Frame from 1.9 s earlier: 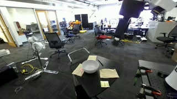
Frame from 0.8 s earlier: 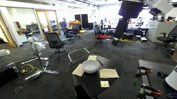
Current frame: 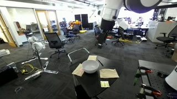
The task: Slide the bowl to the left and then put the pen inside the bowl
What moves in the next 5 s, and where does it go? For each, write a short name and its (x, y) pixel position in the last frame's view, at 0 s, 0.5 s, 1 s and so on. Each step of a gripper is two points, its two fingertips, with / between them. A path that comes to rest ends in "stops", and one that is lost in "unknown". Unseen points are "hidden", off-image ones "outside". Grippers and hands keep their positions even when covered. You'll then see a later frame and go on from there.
light gray bowl: (90, 67) (90, 67) (90, 67) (90, 67) (90, 67) (90, 67) (90, 67) (90, 67) (91, 67) (91, 68) (91, 72)
gripper: (103, 42)/(99, 48) (98, 47)/(96, 52) (93, 51)/(90, 57) (92, 57)/(89, 63) (93, 63)/(90, 70) (93, 63)/(90, 70) (92, 64)/(89, 71) (90, 68)/(87, 73) (89, 71)/(88, 73) (88, 73)/(88, 73) (88, 79)/(88, 80)

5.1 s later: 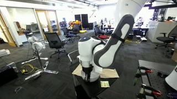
gripper: (89, 80)/(88, 81) (90, 84)/(89, 85) (91, 81)/(90, 89) (89, 75)/(87, 85) (90, 64)/(86, 71) (96, 52)/(89, 56) (101, 49)/(93, 50) (105, 51)/(96, 51) (106, 53)/(97, 53) (106, 54)/(98, 54) (106, 52)/(98, 52)

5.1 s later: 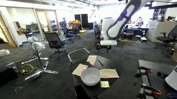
gripper: (107, 52)/(99, 53) (107, 53)/(100, 54) (106, 55)/(99, 56) (105, 57)/(98, 58) (104, 57)/(97, 59) (103, 59)/(98, 60) (101, 60)/(99, 60) (99, 60)/(99, 60) (101, 59)/(98, 60) (101, 60)/(97, 61) (99, 61)/(98, 61)

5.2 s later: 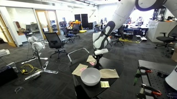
black pen: (100, 63) (99, 61) (99, 60) (99, 61) (98, 64) (97, 66) (93, 68) (90, 69) (89, 71) (90, 74) (90, 77)
gripper: (98, 61)/(98, 61) (97, 59)/(97, 60) (97, 57)/(97, 58) (95, 59)/(94, 59) (93, 62)/(93, 63) (94, 66)/(93, 67) (90, 66)/(90, 67) (87, 68)/(86, 69) (87, 71)/(86, 71) (88, 71)/(87, 74) (88, 68)/(87, 74)

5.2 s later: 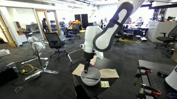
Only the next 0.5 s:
gripper: (88, 66)/(86, 73) (85, 58)/(83, 64)

